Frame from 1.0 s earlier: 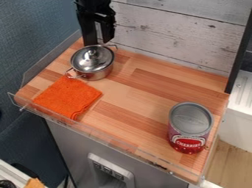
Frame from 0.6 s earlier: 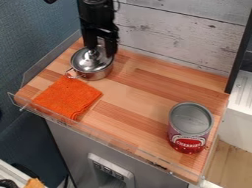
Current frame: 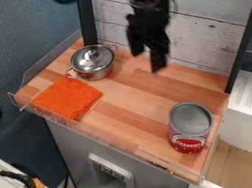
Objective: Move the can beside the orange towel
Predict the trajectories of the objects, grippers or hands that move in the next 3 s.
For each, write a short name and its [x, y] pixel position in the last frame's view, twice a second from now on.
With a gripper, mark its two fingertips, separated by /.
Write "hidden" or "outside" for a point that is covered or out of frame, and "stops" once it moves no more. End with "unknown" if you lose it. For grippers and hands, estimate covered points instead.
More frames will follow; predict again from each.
red and purple cherries can: [190, 128] [190, 128] [190, 128] [179, 127] [155, 123] [125, 116] [95, 109]
black robot gripper: [135, 55]/[157, 72] [194, 101]/[214, 128] [232, 128]/[243, 158] [219, 128]/[229, 153] [178, 115]/[192, 135] [144, 106]/[157, 124] [110, 97]/[121, 112]

